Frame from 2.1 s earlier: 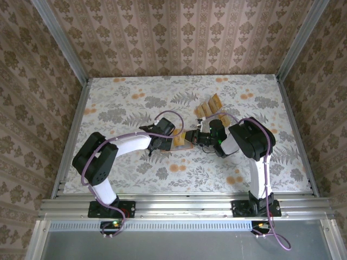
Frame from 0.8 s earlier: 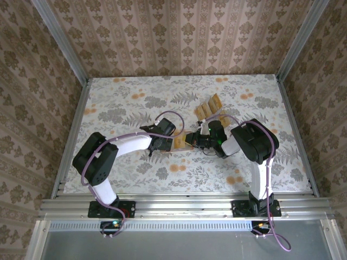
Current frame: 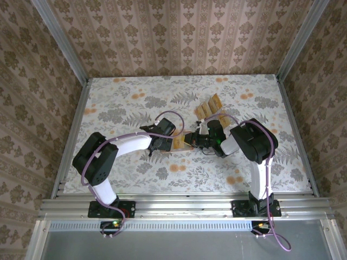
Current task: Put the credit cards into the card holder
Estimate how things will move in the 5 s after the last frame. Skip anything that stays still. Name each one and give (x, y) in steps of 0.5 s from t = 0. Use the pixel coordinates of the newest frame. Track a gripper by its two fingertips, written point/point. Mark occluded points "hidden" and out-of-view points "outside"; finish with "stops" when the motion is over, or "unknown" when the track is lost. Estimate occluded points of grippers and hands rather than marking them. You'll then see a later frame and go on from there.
pink card holder: (176, 141) (176, 141) (176, 141) (176, 141) (176, 141) (176, 141) (176, 141) (177, 141) (177, 141) (181, 141) (186, 141)
gold credit card: (179, 140) (179, 141) (179, 141) (178, 141) (178, 141) (177, 141) (177, 141) (177, 141) (178, 141) (182, 140) (186, 140)
robot's right gripper: (182, 140)/(182, 140) (183, 140)/(183, 141) (182, 140)/(182, 140) (181, 140)/(181, 140) (181, 139)/(181, 140) (178, 137)/(182, 139) (178, 137)/(183, 140) (176, 138)/(181, 140) (176, 138)/(183, 140) (179, 138)/(188, 140) (182, 138)/(192, 140)

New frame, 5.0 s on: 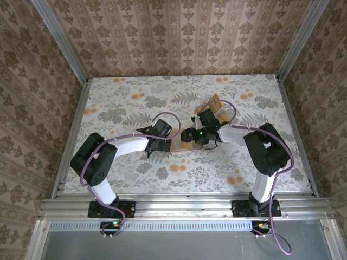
robot's left gripper: (147, 141)/(165, 144) (147, 141)/(165, 144) (147, 140)/(165, 143) (148, 139)/(166, 142) (148, 139)/(166, 143) (148, 139)/(166, 143) (148, 139)/(166, 143) (149, 139)/(166, 143) (148, 139)/(166, 143) (152, 131)/(170, 135) (156, 132)/(174, 137)
robot's right gripper: (182, 138)/(192, 140) (184, 139)/(193, 140) (190, 137)/(192, 138) (194, 135)/(194, 135) (193, 139)/(193, 139) (194, 141)/(195, 141) (195, 141)/(195, 141) (191, 142)/(191, 142) (191, 137)/(196, 137) stops

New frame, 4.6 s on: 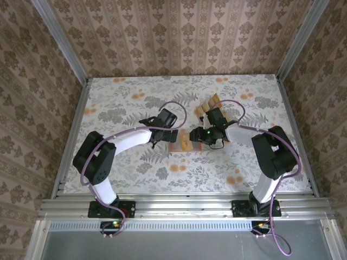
robot's left gripper: (154, 130)/(172, 134) (158, 132)/(175, 137) (159, 134)/(176, 139) (160, 133)/(177, 138) (159, 134)/(176, 139) (155, 136)/(172, 141) (152, 136)/(170, 140) (151, 141)/(168, 145) stops
robot's right gripper: (191, 138)/(198, 140) (190, 137)/(195, 139) (189, 138)/(194, 140) (188, 140)/(191, 141) (190, 139)/(190, 139) (191, 139)/(192, 139) (191, 136)/(191, 136) (189, 135)/(189, 135) (187, 135)/(188, 136) stops

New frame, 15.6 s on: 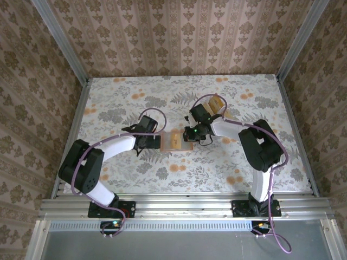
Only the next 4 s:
gold credit card: (176, 141) (176, 141) (171, 141) (168, 141) (168, 141) (167, 141) (166, 141) stops
robot's right gripper: (185, 139)/(185, 139) (182, 141)/(182, 141) (177, 142)/(177, 142) (174, 140)/(174, 140) (175, 139)/(176, 139) (175, 140)/(176, 140) (173, 140)/(174, 140) (171, 140)/(171, 140) (170, 140)/(171, 140)

